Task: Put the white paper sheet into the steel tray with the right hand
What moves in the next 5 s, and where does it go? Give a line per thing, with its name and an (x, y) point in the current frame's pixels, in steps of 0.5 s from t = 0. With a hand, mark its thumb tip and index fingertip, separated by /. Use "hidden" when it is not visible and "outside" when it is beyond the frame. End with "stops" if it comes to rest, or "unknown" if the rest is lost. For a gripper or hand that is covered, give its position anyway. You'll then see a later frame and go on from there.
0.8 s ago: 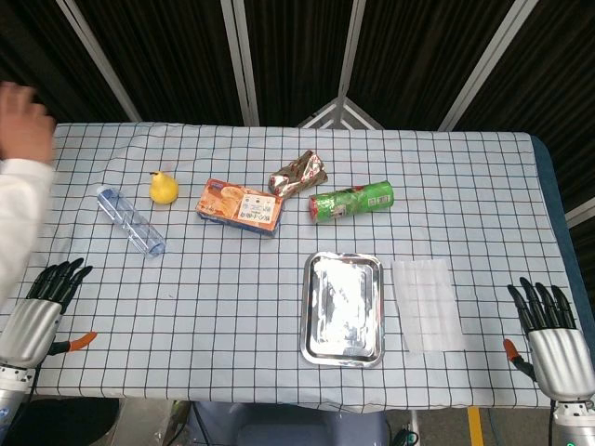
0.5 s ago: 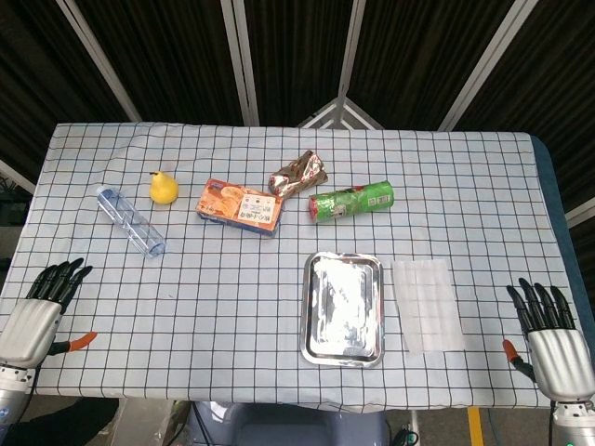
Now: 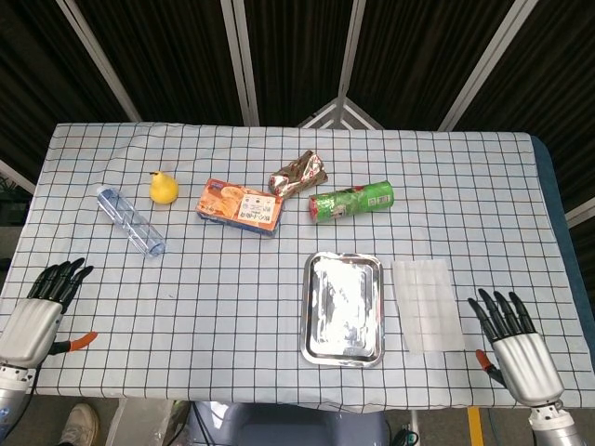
white paper sheet: (427, 306) (427, 306) (427, 306) (427, 306) (427, 306) (424, 303) (424, 300) (425, 297) (401, 284) (365, 296) (343, 302)
right robot hand: (478, 351)/(469, 299) (459, 353)/(444, 304) (450, 356)/(434, 307) (454, 354)/(439, 306) (461, 352)/(447, 303) (456, 350)/(443, 304) (449, 342)/(443, 320) (444, 338)/(442, 330) (418, 313)/(417, 308) (387, 314)/(386, 308) (366, 311)/(364, 306)

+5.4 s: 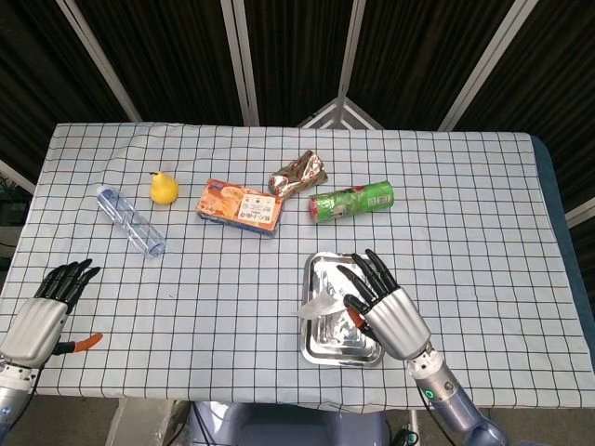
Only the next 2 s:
white paper sheet: (325, 306) (327, 305) (339, 304) stops
right robot hand: (350, 309)/(347, 304) (351, 324)/(347, 319) (366, 338)/(358, 327) (368, 347)/(355, 329) (371, 347)/(350, 320)

